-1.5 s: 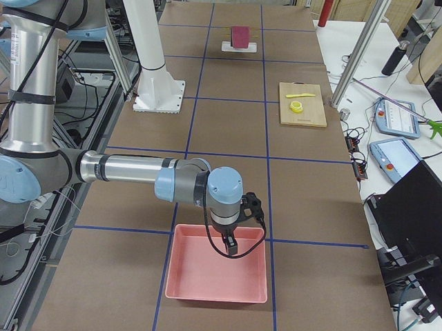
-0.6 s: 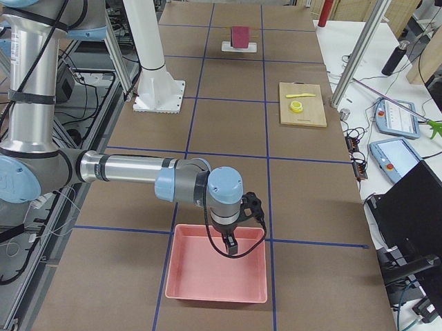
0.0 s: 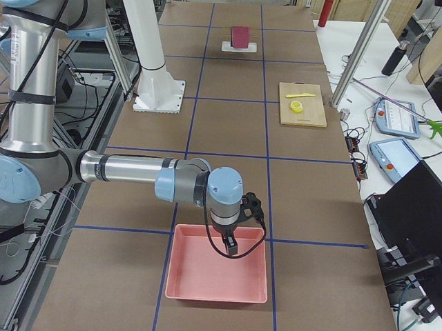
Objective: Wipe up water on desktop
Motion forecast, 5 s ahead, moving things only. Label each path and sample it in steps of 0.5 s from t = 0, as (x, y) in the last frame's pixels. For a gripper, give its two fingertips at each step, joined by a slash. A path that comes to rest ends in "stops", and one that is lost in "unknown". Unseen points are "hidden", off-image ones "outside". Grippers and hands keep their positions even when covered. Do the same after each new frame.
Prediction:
robot's left gripper: outside/(251, 1) outside/(251, 2) (253, 4)/(250, 9) (250, 14)/(249, 19) (245, 24)/(244, 28) (243, 26)/(242, 30) (241, 24)/(241, 29) (242, 26)/(242, 30) (242, 28)/(242, 29) (243, 27)/(243, 28) (248, 26)/(248, 26)
robot's right gripper: (220, 224)/(229, 249) (219, 225)/(228, 251) (219, 222)/(227, 247) (216, 221)/(224, 246) (215, 222)/(223, 247) (216, 221)/(223, 246) (215, 221)/(223, 246) (215, 221)/(223, 246) (216, 220)/(223, 245) (216, 220)/(223, 245) (218, 214)/(227, 239)

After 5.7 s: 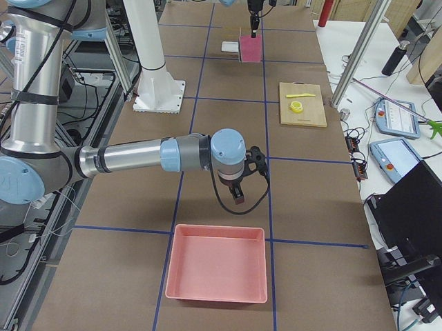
pink cloth: (250, 49) hidden hidden (253, 74) (255, 73) (256, 73) (256, 73) (254, 72) (253, 71) stops
robot's left gripper: (252, 39)/(252, 39) (251, 55)/(251, 55) (255, 62)/(255, 62) (256, 62)/(257, 62) (258, 62)/(258, 62) (259, 62)/(259, 62) (259, 62)/(259, 62) (257, 61)/(257, 61) (256, 60)/(257, 60) (254, 58)/(254, 58) (253, 58)/(253, 58)
robot's right gripper: (228, 173)/(237, 195) (236, 128)/(247, 147) (239, 92)/(253, 108) (239, 73)/(252, 88) (237, 68)/(249, 82) (233, 66)/(244, 78) (232, 61)/(244, 73) (236, 61)/(247, 72) (234, 61)/(245, 72) stops

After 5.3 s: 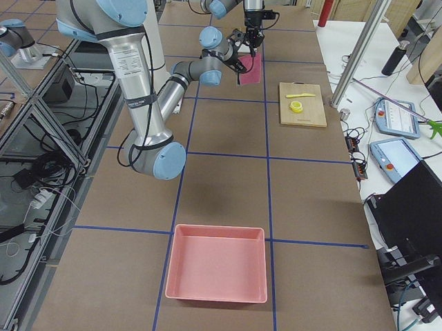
pink cloth: (249, 70) (249, 69) (248, 69) (245, 85) (241, 106) (238, 128) (229, 123) (219, 112) (222, 120) (225, 128) (229, 135)
robot's left gripper: (252, 58)/(253, 58) (252, 57)/(253, 57) (252, 57)/(253, 57) (250, 49)/(260, 49) (256, 36)/(267, 37) (262, 29)/(271, 30) (264, 27)/(273, 28) stops
robot's right gripper: (235, 62)/(244, 71) (238, 64)/(242, 67) (240, 65)/(240, 66) (240, 68)/(241, 69) (241, 92)/(241, 93) (234, 122)/(234, 123) (223, 117)/(223, 117) (215, 103)/(215, 104) (223, 129)/(223, 130) (222, 151)/(222, 152) (225, 129)/(226, 129)

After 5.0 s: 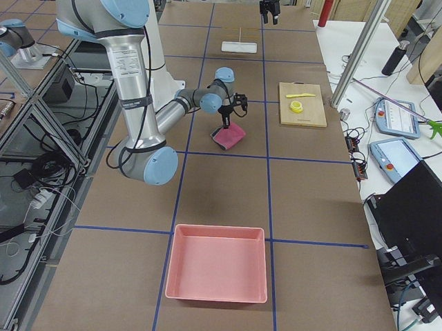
pink cloth: (229, 136) (227, 119) (227, 125) (227, 144) (226, 164) (223, 196) (220, 228) (217, 252) (215, 261) (213, 266) (213, 267)
robot's left gripper: (266, 24)/(274, 25) (265, 23)/(274, 23) (265, 17)/(271, 18) (267, 7)/(269, 11) outside/(265, 3) outside/(259, 3) outside/(258, 4) outside/(258, 4) outside/(257, 4) outside outside
robot's right gripper: (225, 129)/(226, 130) (224, 109)/(224, 109) (228, 111)/(228, 111) (227, 134)/(227, 135) (221, 162)/(222, 162) (217, 198)/(217, 199) (213, 231)/(213, 232) (210, 246)/(211, 248) (208, 238)/(210, 258) (211, 229)/(214, 256) (215, 227)/(219, 254)

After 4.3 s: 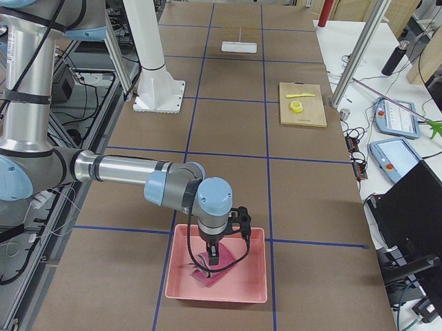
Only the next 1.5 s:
robot's left gripper: outside/(254, 2) outside outside outside

